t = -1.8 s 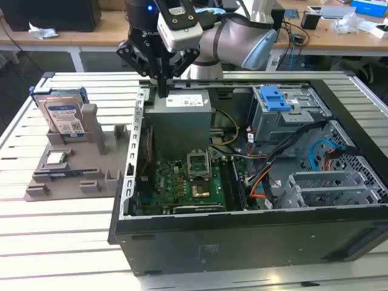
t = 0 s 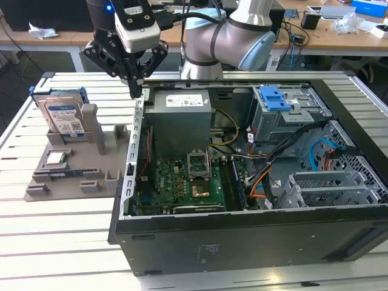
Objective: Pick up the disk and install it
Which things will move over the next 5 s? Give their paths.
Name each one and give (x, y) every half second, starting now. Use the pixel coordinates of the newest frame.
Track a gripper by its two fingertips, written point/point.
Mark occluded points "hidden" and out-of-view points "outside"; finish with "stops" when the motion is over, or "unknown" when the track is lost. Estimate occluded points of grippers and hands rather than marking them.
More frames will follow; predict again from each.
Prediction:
black two-finger robot gripper: (133, 98)/(138, 97) (130, 98)/(135, 97) (127, 98)/(132, 98) (124, 98)/(129, 98) (119, 98)/(124, 98) (114, 98)/(119, 98) (110, 99)/(115, 98) (105, 99)/(109, 98) (101, 99)/(105, 98) (96, 99)/(101, 98) (92, 99)/(97, 98)

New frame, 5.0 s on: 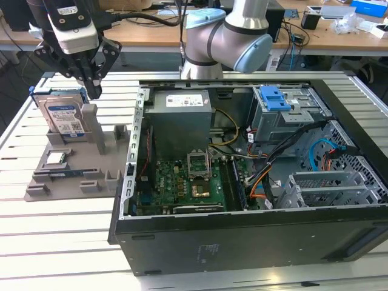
black two-finger robot gripper: (92, 99)/(97, 98) (89, 99)/(94, 98) (85, 99)/(90, 98) (80, 99)/(85, 98) (75, 99)/(80, 99) (71, 99)/(75, 99) (65, 99)/(70, 99) (60, 99)/(65, 99) (56, 99)/(60, 98) (52, 98)/(57, 97) (48, 97)/(53, 96)

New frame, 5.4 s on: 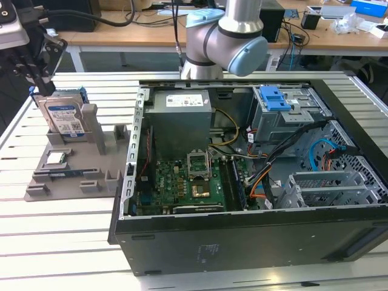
black two-finger robot gripper: (45, 96)/(50, 95) (41, 95)/(46, 94) (37, 94)/(42, 93) (35, 94)/(40, 93) (33, 91)/(38, 90) (32, 88)/(37, 87) stops

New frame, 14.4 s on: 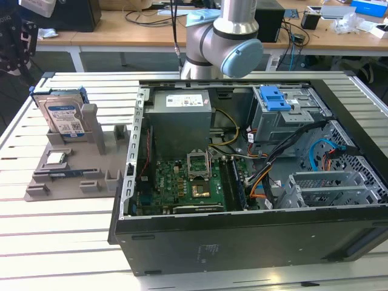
black two-finger robot gripper: (30, 87)/(35, 85) (31, 87)/(34, 85) (31, 87)/(34, 85) (31, 87)/(34, 85) (31, 87)/(34, 84) (31, 87)/(34, 84) (31, 87)/(34, 84) (31, 87)/(34, 84) (31, 87)/(34, 84) (29, 89)/(35, 83) (25, 93)/(38, 79)

